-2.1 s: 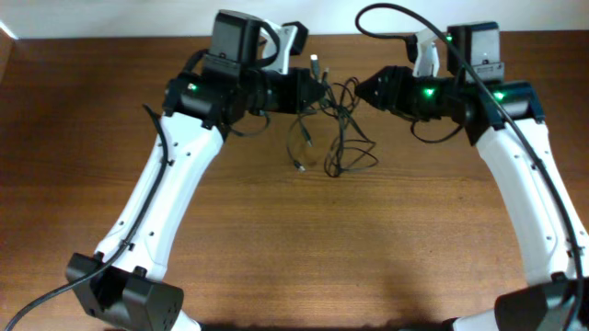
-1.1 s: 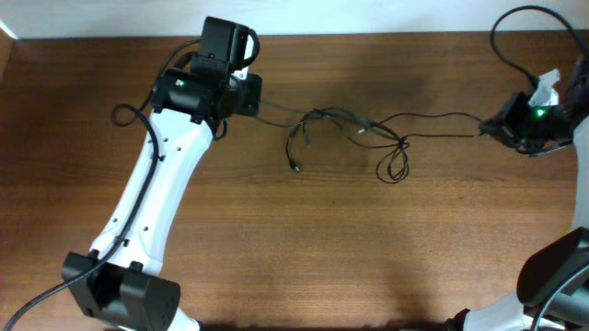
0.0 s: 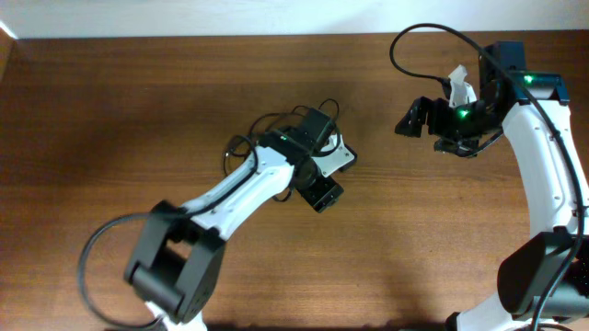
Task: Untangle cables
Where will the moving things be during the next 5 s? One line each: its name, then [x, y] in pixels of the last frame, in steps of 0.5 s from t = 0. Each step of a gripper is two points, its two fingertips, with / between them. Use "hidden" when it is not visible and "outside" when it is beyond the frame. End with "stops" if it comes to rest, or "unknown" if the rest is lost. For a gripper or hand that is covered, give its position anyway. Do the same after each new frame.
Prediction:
thin black cable: [281, 152] [281, 149] [348, 106] [370, 115] [355, 129] [336, 142] [319, 154] [322, 145] [322, 145] [324, 143] [328, 139]
black USB cable: [281, 152] [281, 149] [348, 109] [370, 121] [355, 134] [336, 144] [319, 154] [322, 149] [322, 149] [324, 147] [328, 144]
black USB cable: [281, 152] [281, 149] [350, 114] [372, 128] [357, 138] [337, 146] [319, 154] [322, 149] [322, 149] [324, 147] [328, 144]
robot's left gripper: [314, 180]/[334, 202] [323, 194]/[323, 194] [368, 70]/[368, 70] [371, 64]/[371, 64] [381, 57]/[381, 57] [328, 30]/[328, 30] [317, 106]/[356, 124] [294, 104]/[330, 126] [341, 119]/[365, 130] [359, 123]/[374, 130] [351, 110]/[375, 122]
robot's right gripper: [398, 130]/[434, 145] [399, 131]/[436, 147] [398, 102]/[430, 114] [377, 65]/[403, 80] [368, 58]/[390, 81] [448, 89]/[471, 117] [471, 108]/[496, 135] [470, 110]/[497, 136] [470, 111]/[497, 137] [471, 113]/[498, 138] [463, 115]/[491, 139]

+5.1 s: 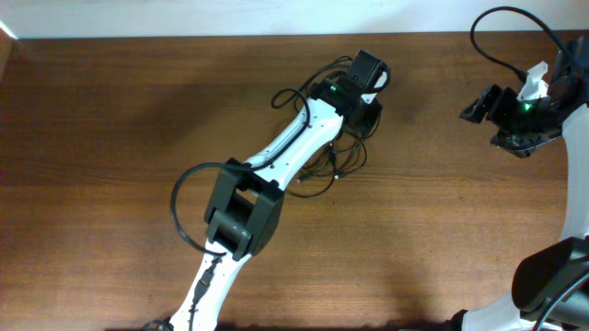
thin black cable: [329, 138] [336, 138] [351, 146] [355, 151] [359, 154] [356, 153] [344, 142] [332, 135] [319, 129] [311, 118] [273, 112]
black USB cable: [329, 143] [336, 140] [351, 148] [355, 153] [359, 156] [356, 155] [346, 148] [335, 144] [324, 141] [315, 133] [320, 128]
black USB cable: [329, 143] [336, 140] [351, 148] [355, 153] [359, 156] [356, 156] [350, 150] [338, 146] [326, 142] [317, 135] [322, 130]
robot's left gripper: [354, 107]/[372, 116] [369, 132]/[389, 144] [368, 166]/[389, 183] [377, 136]/[401, 157] [362, 118]/[391, 118] [361, 130]/[361, 130] [373, 79]/[373, 79] [346, 46]/[346, 46] [303, 33]/[303, 33] [311, 43]/[311, 43] outside
robot's right gripper: [461, 115]/[490, 139] [461, 117]/[490, 139] [461, 120]/[491, 142] [461, 120]/[492, 142] [462, 121]/[493, 143] [462, 121]/[494, 143] [423, 101]/[436, 119] [361, 140]/[377, 156] [373, 94]/[375, 125] [335, 99]/[339, 117] [362, 142]/[362, 143]

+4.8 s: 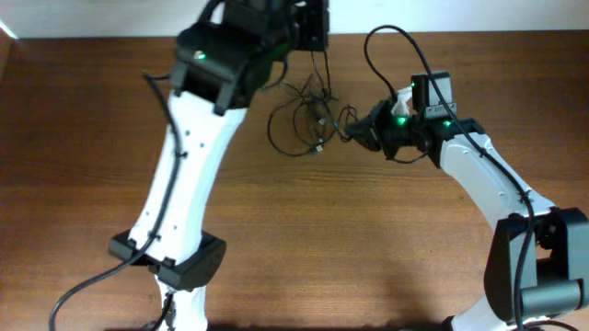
thin black cable: [311, 106] [198, 124] [86, 142] [72, 202] [82, 211] [81, 211] [81, 216] stops
black USB cable: [313, 124] [335, 137] [358, 150] [370, 156] [370, 156] [370, 156] [371, 157] [374, 160] stops
black USB cable: [315, 127] [337, 135] [358, 143] [370, 147] [370, 147] [370, 147] [371, 148] [374, 152] [374, 152] [374, 152] [377, 158]
robot's left gripper: [313, 7]/[313, 7] outside outside outside [28, 216]/[26, 213] [19, 226]/[17, 184] outside/[4, 88] [182, 91]/[229, 83] [274, 156]/[316, 146] [312, 173]/[336, 156] [326, 151]/[326, 151]
robot's right gripper: [348, 131]/[348, 131] [386, 158]/[386, 158] [434, 164]/[434, 164] [433, 166]/[434, 166] [433, 166]/[434, 167] [433, 165]/[434, 167] [404, 157]/[427, 174] [457, 126]/[488, 155] [463, 130]/[494, 160] stops

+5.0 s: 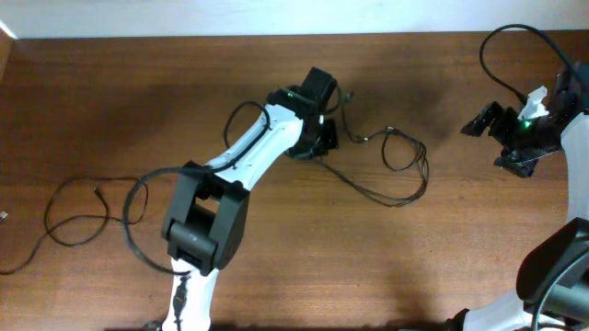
black USB cable: [375, 164] [354, 127] [326, 99] [306, 120] [285, 99] [272, 109] [271, 109] [296, 96] [313, 81] [268, 86] [225, 94]
black USB cable: [377, 158] [346, 142] [320, 125] [307, 143] [293, 132] [285, 142] [285, 141] [320, 133] [373, 128] [373, 137] [373, 145]
robot's left gripper: [326, 151]/[326, 151] [337, 46]/[337, 46] outside outside outside outside outside outside outside outside outside
robot's right gripper: [463, 131]/[494, 161] [454, 131]/[486, 159] [405, 126]/[435, 149] [357, 119]/[383, 133] [325, 103]/[344, 117] [319, 157]/[347, 156] [300, 152]/[319, 143] [332, 138]/[332, 138] [430, 145]/[431, 145] [447, 156]/[447, 156] [441, 166]/[441, 166]

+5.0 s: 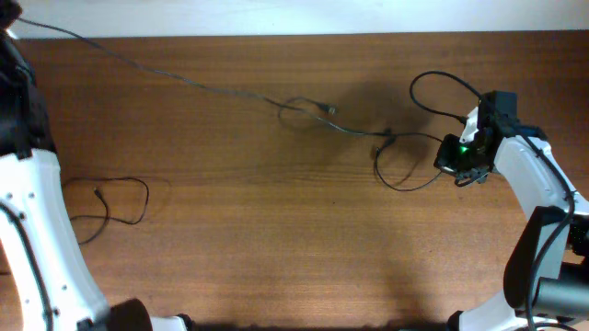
black USB cable: [225, 92] [229, 109] [233, 126] [229, 137] [223, 136] [241, 90] [282, 68] [287, 68] [269, 109] [250, 151] [244, 176]
black USB cable: [373, 145] [364, 153] [354, 162] [350, 165] [352, 164] [358, 156] [327, 164] [348, 153] [333, 164] [318, 175] [311, 180]
robot's left gripper: outside outside outside outside outside outside outside outside [190, 56]/[190, 56] [200, 85]/[200, 85] [248, 153]/[248, 153]
robot's right gripper: [441, 166]/[441, 166] [425, 131]/[449, 140] [316, 143]/[349, 144] [277, 165]/[302, 169] [259, 195]/[266, 189] [288, 102]/[288, 102] [359, 12]/[359, 12] [374, 9]/[374, 9] [301, 86]/[302, 86] [287, 104]/[329, 112] [341, 97]/[382, 109]

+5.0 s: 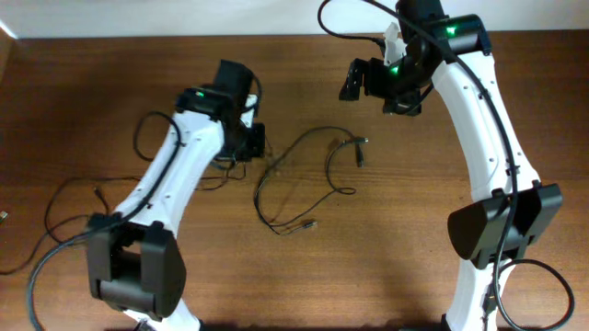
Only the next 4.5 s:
robot's left gripper: [249, 154]/[249, 154] [265, 179]/[270, 179] [255, 179]/[269, 181] [263, 180]/[264, 180] [259, 178]/[267, 179] [262, 185]/[264, 185] [267, 172]/[279, 173] [261, 163]/[272, 163] [245, 165]/[258, 164] [237, 156]/[256, 157]

